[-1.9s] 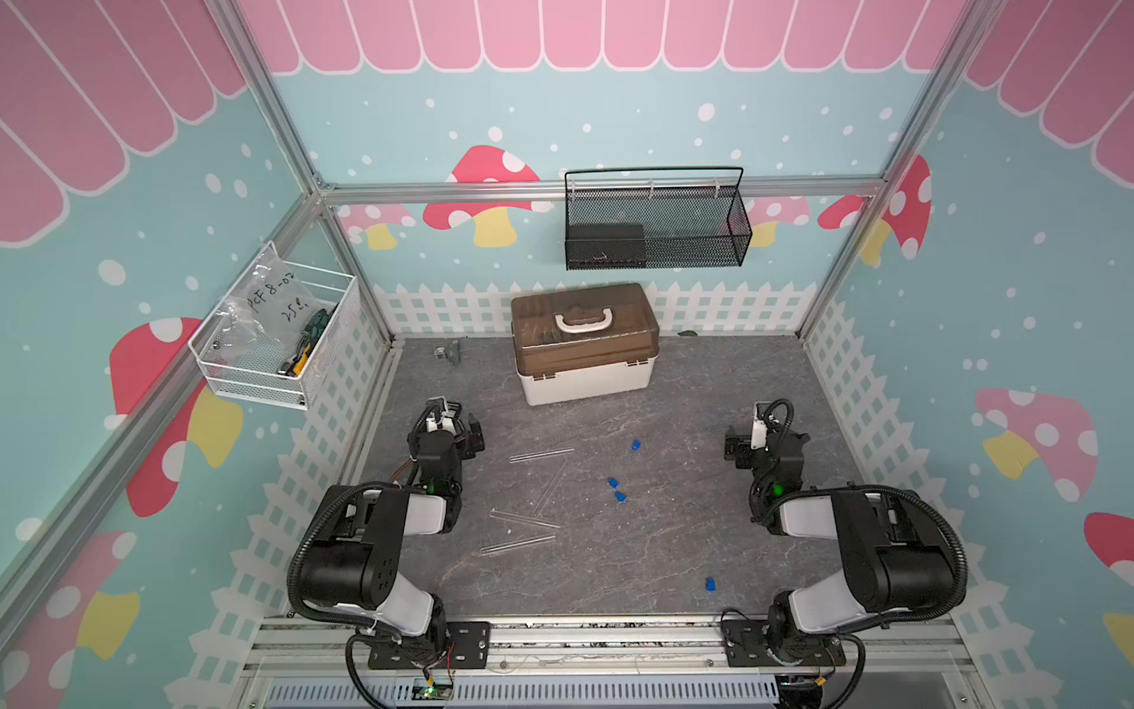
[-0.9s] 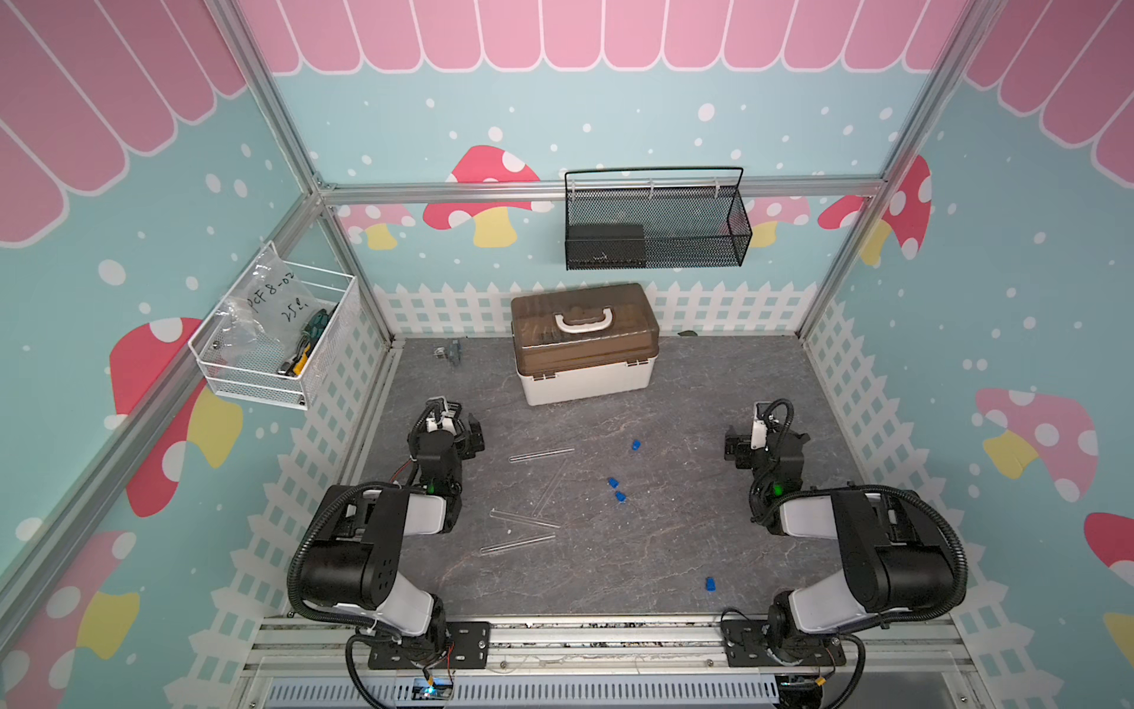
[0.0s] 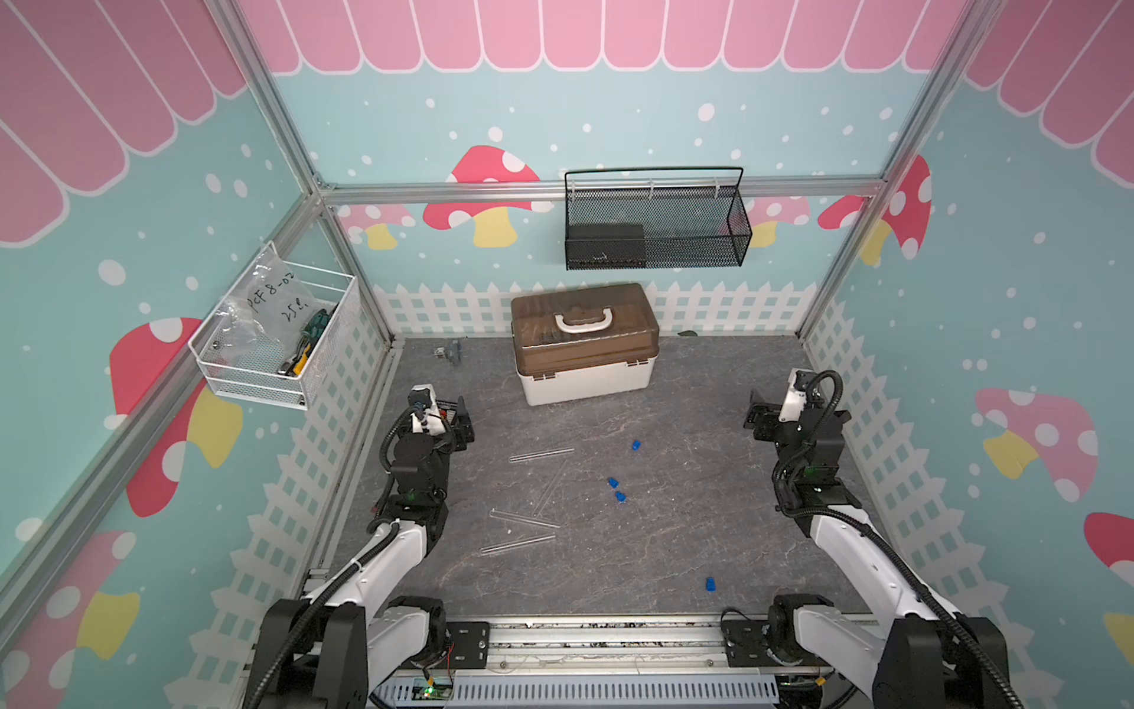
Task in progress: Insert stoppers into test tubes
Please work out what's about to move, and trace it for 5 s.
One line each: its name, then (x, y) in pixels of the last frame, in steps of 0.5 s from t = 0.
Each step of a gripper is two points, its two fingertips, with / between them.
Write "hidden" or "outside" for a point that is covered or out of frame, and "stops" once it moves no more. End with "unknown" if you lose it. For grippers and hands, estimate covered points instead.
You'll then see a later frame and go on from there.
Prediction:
clear test tube: (517, 546) (517, 546) (517, 546) (517, 546) (517, 546) (517, 546) (518, 545) (519, 542) (538, 520) (567, 496) (579, 488)
robot's left gripper: (419, 403)/(460, 399) (495, 433)/(517, 460) (510, 498)/(518, 533) (518, 524)/(520, 556) (518, 533)/(519, 555) (518, 540)/(519, 555) (519, 543)/(519, 553) (520, 541)/(520, 548) (540, 521)/(541, 527) (580, 486)/(582, 491) (587, 485)/(588, 490)
robot's right gripper: (754, 391)/(798, 397) (736, 396)/(772, 399) (733, 400)/(767, 404) (733, 402)/(767, 406) (733, 402)/(767, 406) (733, 402)/(767, 406) (733, 403)/(767, 407) (734, 403)/(769, 408) (703, 410)/(732, 415) (642, 465)/(666, 465) (605, 476)/(627, 477)

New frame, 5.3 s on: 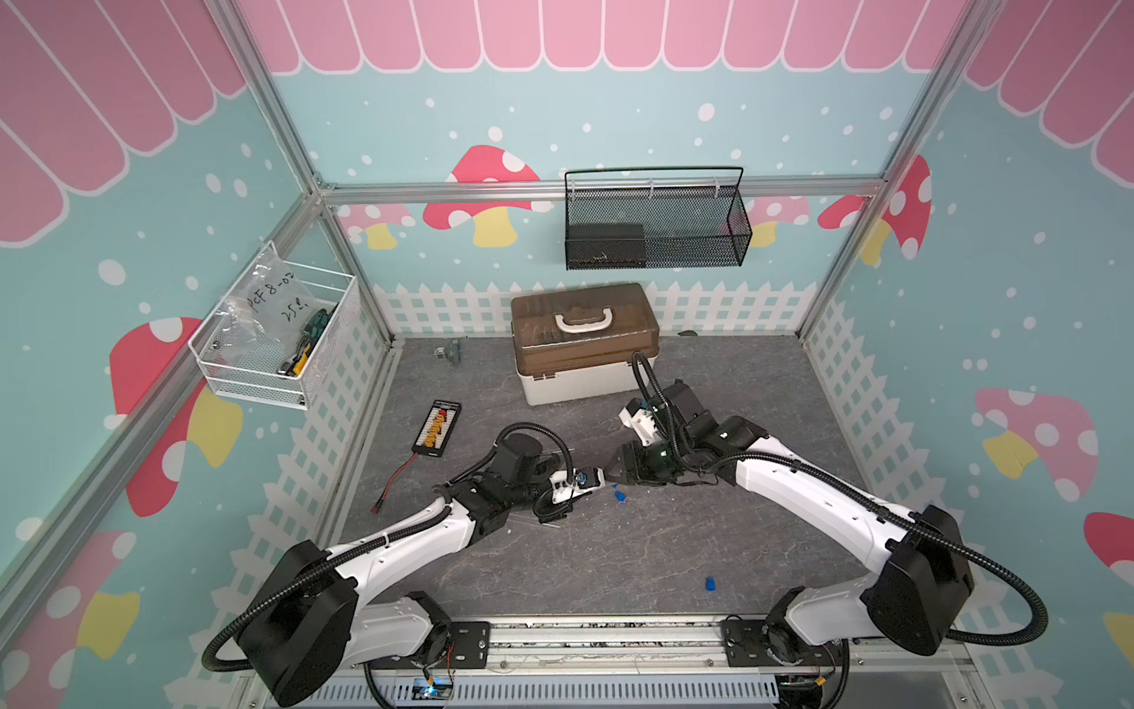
clear test tube: (579, 487) (579, 487) (579, 487) (579, 487) (576, 486) (572, 486) (571, 486) (572, 484) (579, 470) (587, 454) (587, 454)
robot's left gripper: (588, 485)/(589, 491) (588, 485)/(589, 491) (589, 486)/(590, 492) (588, 487)/(589, 493) (580, 470)/(585, 493) (577, 475)/(582, 499) (579, 481)/(581, 493) (579, 483)/(580, 490) (581, 472)/(583, 478) (582, 457)/(585, 463) (583, 457)/(585, 463)
robot's right gripper: (603, 475)/(621, 476) (600, 480)/(612, 481) (601, 482)/(610, 483) (600, 483)/(606, 483) (598, 484)/(602, 485) (593, 482)/(596, 482) (590, 480)/(593, 481) (589, 480)/(593, 481) (635, 463)/(649, 464) (712, 568)/(734, 569) (702, 589)/(723, 589)

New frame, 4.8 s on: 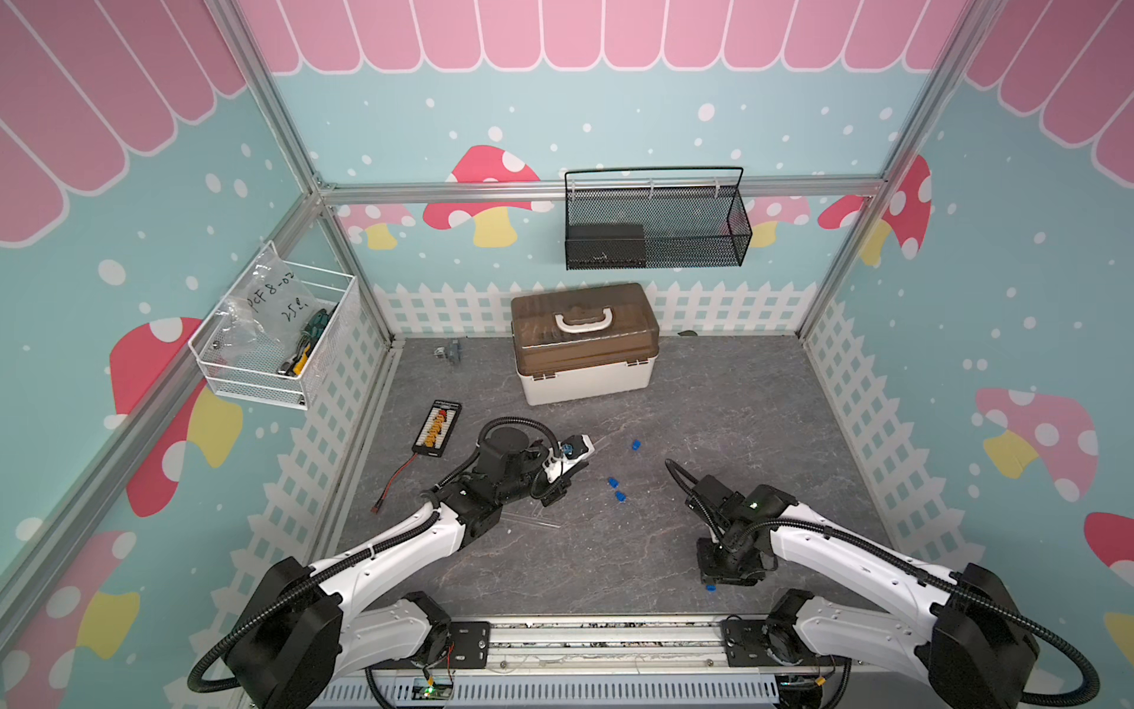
clear test tube: (587, 454) (587, 454) (585, 453) (580, 451) (526, 417) (489, 406) stops
robot's left gripper: (583, 457)/(585, 463) (583, 457)/(585, 463) (583, 458)/(585, 464) (582, 458)/(585, 464) (541, 421)/(545, 424) (489, 415)/(495, 416) stops
robot's right gripper: (703, 580)/(727, 581) (700, 588)/(715, 588) (704, 588)/(713, 588) (698, 579)/(703, 579) (648, 509)/(651, 507) (624, 523)/(625, 518) (612, 537)/(612, 533) (612, 542)/(612, 531) (617, 546)/(616, 531) (606, 542)/(610, 523) (607, 540)/(613, 524)

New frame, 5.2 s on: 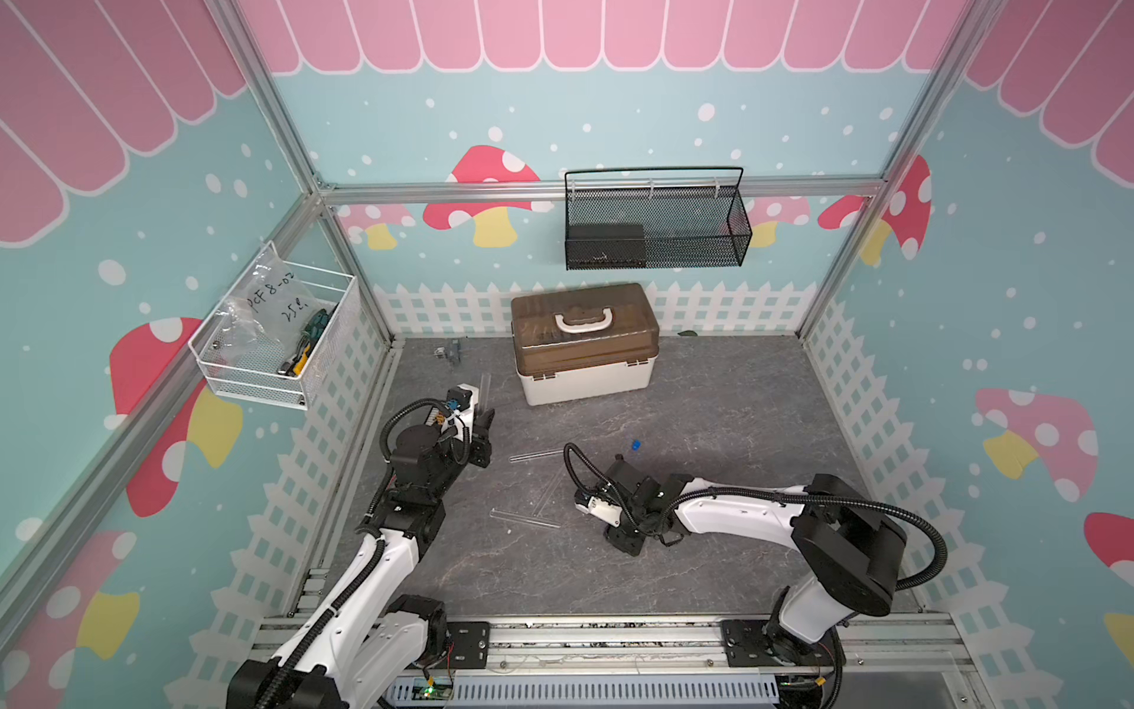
clear test tube: (482, 404) (482, 404) (500, 413) (519, 422) (540, 448) (561, 479) (564, 487) (563, 489) (562, 492) (560, 495) (563, 503)
robot's left gripper: (485, 409)/(491, 411) (485, 409)/(491, 411) (485, 409)/(491, 411) (508, 417)/(514, 420) (556, 453)/(558, 459) (565, 477)/(566, 483) (566, 482)/(566, 488) (567, 483)/(567, 490) (566, 484)/(566, 490) stops
robot's right gripper: (609, 540)/(615, 525) (609, 538)/(614, 526) (608, 535)/(610, 530) (605, 524)/(606, 520) (621, 510)/(622, 506) (613, 508)/(614, 503) (607, 504)/(608, 500) (607, 503)/(608, 499) (603, 504)/(604, 500) (599, 508)/(600, 504) (590, 511)/(593, 505)

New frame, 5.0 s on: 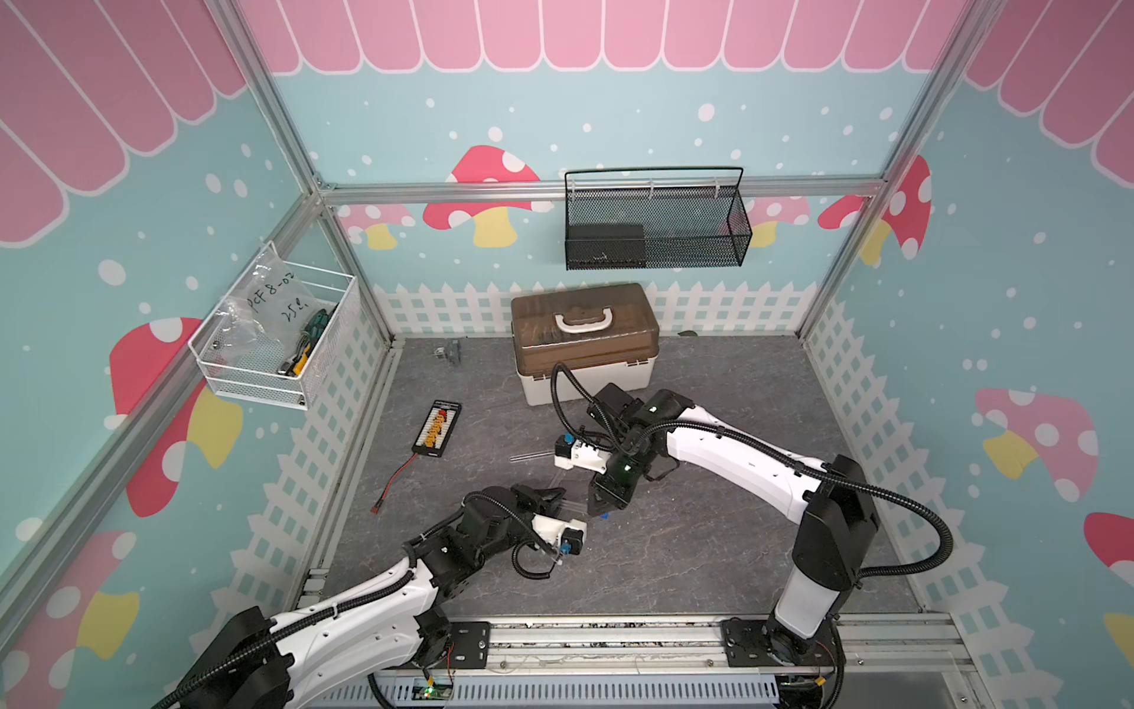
clear test tube: (563, 503) (582, 508) (586, 470) (589, 460) (586, 461) (585, 461) (585, 461) (589, 459) stops
blue stopper: (602, 514) (621, 521) (617, 453) (611, 432) (607, 434) (604, 432) (606, 432) (610, 430) stops
robot's left gripper: (565, 493)/(564, 498) (585, 498)/(585, 504) (602, 458)/(606, 464) (607, 448)/(611, 453) (607, 446)/(611, 452) (607, 447)/(611, 453) (607, 448)/(611, 454) (610, 446)/(614, 451) (611, 443)/(615, 448) stops
robot's right gripper: (590, 511)/(593, 505) (600, 442)/(611, 427) (636, 438)/(646, 446) (618, 421)/(624, 431) (608, 422)/(611, 430) (605, 423)/(608, 430) (605, 425)/(607, 431) (609, 425)/(610, 429) (610, 422)/(611, 426) (610, 419)/(611, 422) (607, 413)/(607, 416)

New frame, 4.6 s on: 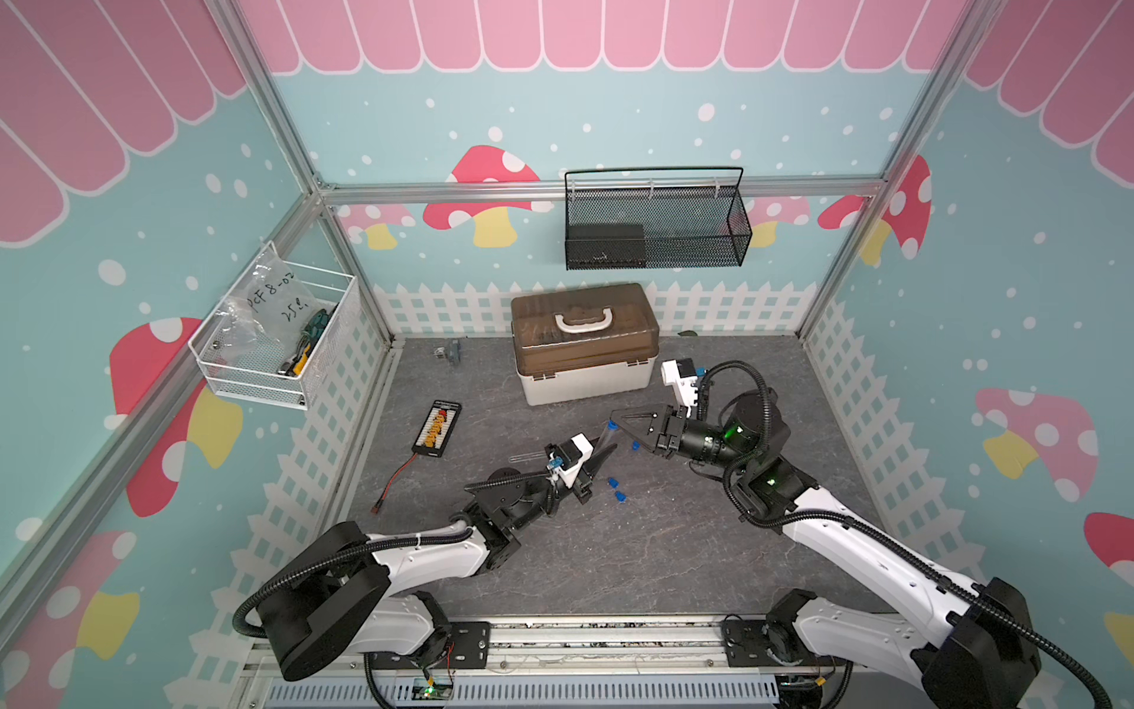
clear test tube: (590, 454) (587, 450) (584, 449) (584, 439) (558, 441) (533, 445) hidden hidden (484, 469) stops
blue stopper: (611, 425) (608, 422) (605, 419) (604, 410) hidden hidden hidden hidden (506, 439) stops
robot's left gripper: (611, 437)/(615, 443) (608, 435)/(612, 440) (603, 434)/(607, 439) (597, 432)/(602, 437) (577, 437)/(581, 442) (515, 444)/(518, 448) (467, 461)/(472, 464) (476, 468)/(480, 471) (481, 468)/(486, 472) (479, 468)/(486, 472) (473, 442)/(484, 449)
robot's right gripper: (610, 417)/(611, 420) (606, 414)/(607, 417) (606, 414)/(608, 418) (661, 393)/(670, 398) (682, 456)/(700, 461) (680, 462)/(699, 464) (676, 464)/(694, 466) stops

